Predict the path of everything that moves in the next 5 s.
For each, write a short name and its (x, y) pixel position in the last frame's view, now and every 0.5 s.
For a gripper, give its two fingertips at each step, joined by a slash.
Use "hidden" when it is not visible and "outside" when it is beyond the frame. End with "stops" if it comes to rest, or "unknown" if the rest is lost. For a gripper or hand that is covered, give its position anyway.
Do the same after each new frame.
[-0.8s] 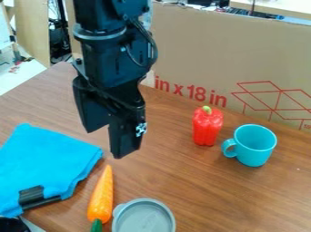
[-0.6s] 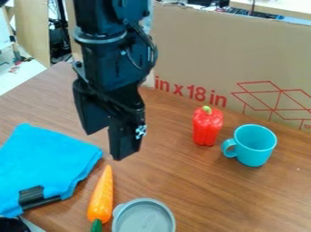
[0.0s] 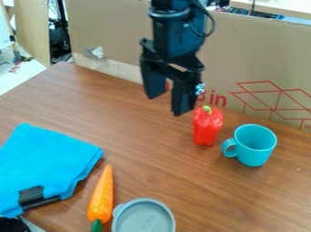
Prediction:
red bell pepper: (207, 126) (207, 126) (207, 126) (207, 126) (207, 126) (205, 125) (182, 93) (96, 75) (30, 87) hidden hidden
black robot gripper: (157, 96)/(184, 112) (188, 88)/(209, 105) (192, 92)/(210, 110) (199, 99)/(215, 117) (202, 106)/(212, 116) (201, 108)/(207, 112) (179, 78)/(183, 81) (90, 59)/(93, 62) (22, 70)/(25, 72) outside outside

